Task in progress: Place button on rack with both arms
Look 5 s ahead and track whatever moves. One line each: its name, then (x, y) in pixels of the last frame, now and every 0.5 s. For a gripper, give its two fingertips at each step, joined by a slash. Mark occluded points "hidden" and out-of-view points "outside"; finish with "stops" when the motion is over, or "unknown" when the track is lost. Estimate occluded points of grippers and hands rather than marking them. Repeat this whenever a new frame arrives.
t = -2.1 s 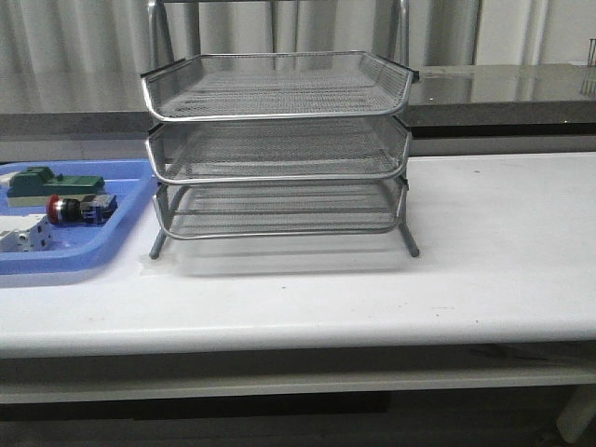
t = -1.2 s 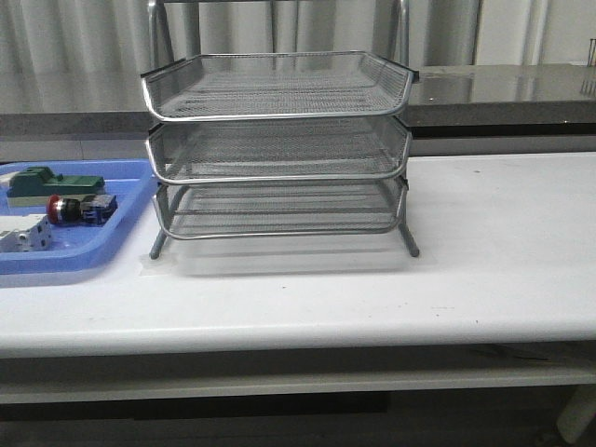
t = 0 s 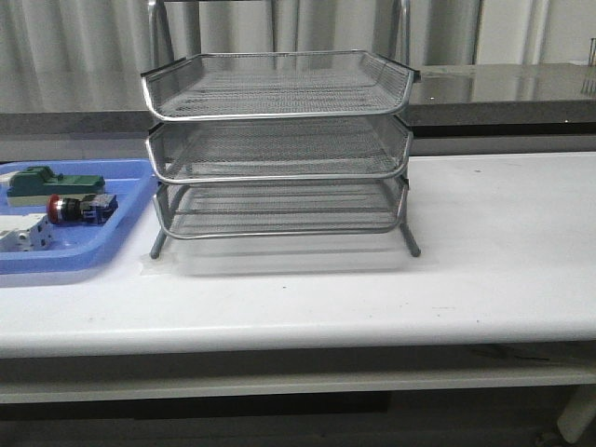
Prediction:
middle wire mesh tray: (278, 149) (278, 149) (278, 149) (278, 149) (278, 149) (278, 149) (278, 150) (280, 157) (287, 181) (284, 197) (274, 205)
robot's right gripper: outside (563, 110)/(587, 125) (445, 143)/(479, 168) (400, 145)/(428, 166) (383, 157)/(409, 176) (386, 160)/(405, 174) (389, 163)/(397, 170) (404, 180)/(413, 186) (451, 225)/(462, 232) (488, 243)/(504, 253) (507, 151)/(579, 183)

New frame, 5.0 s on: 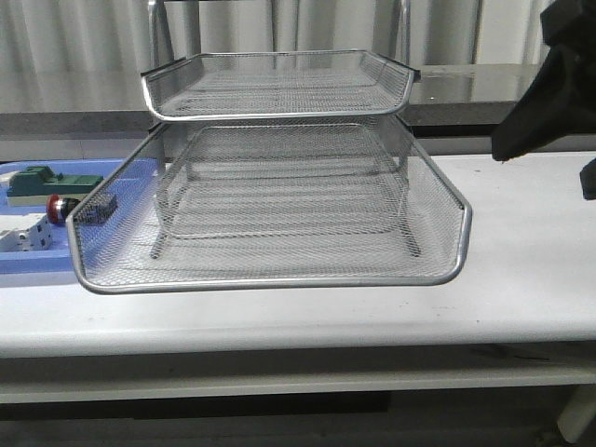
robot's right gripper: (507, 151)/(579, 183) outside outside outside outside outside outside stops

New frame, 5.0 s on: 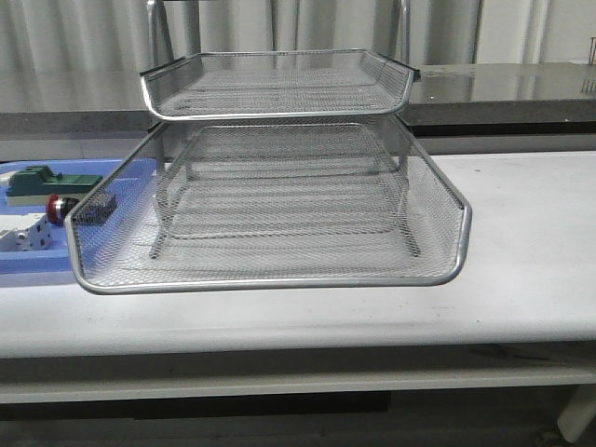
robot's left gripper: outside outside outside/(9, 132) (35, 160)/(47, 186) (53, 193)/(64, 218) (63, 201)/(76, 226) (69, 206)/(82, 230) (68, 219)/(80, 243) (73, 221)/(81, 236) (43, 168)/(56, 177) outside/(18, 50)

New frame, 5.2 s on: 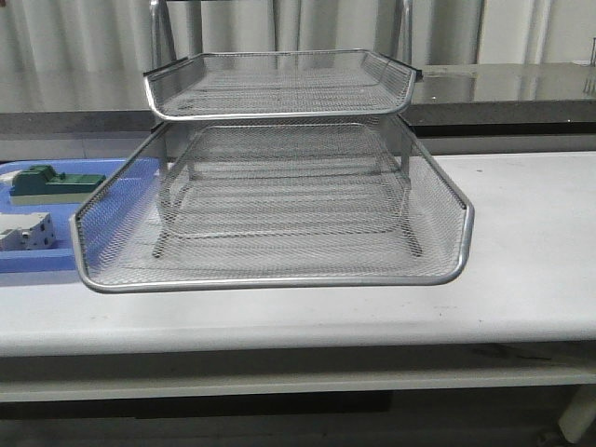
red-capped push button: hidden hidden (261, 64) (263, 118) (277, 186) (285, 205) stops
robot's left gripper: outside outside (206, 24)/(220, 24) (265, 150)/(277, 160) (265, 179)/(280, 194) (270, 165)/(298, 185) (247, 56)/(285, 62) outside outside outside outside

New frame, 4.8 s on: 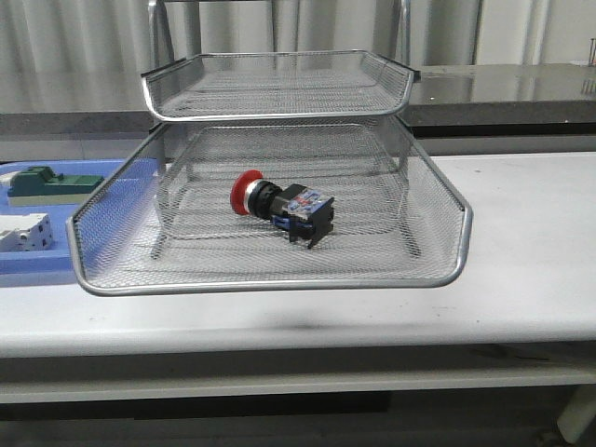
middle wire mesh tray: (274, 206) (274, 206) (274, 206) (274, 206) (274, 206) (274, 206) (274, 206) (274, 206) (274, 200) (277, 174) (278, 152)
red-capped push button: (283, 207) (283, 207) (283, 207) (283, 207) (283, 207) (283, 207) (283, 207) (283, 206) (282, 201) (282, 172) (284, 145)
robot's right gripper: outside outside outside outside outside (539, 203)/(539, 203) (387, 345)/(387, 345) (290, 372)/(290, 372) (289, 346)/(289, 346) (307, 280)/(307, 280) (327, 212)/(327, 212)

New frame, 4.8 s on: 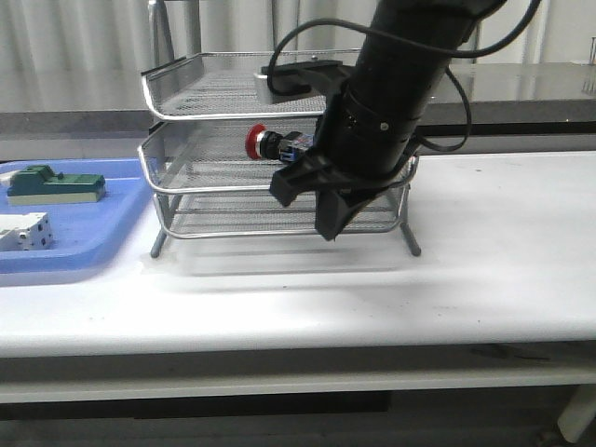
robot's right gripper: (324, 235)/(324, 235) (333, 214)/(333, 214) (346, 170)/(346, 170) (478, 97)/(478, 97) outside outside outside outside outside outside outside

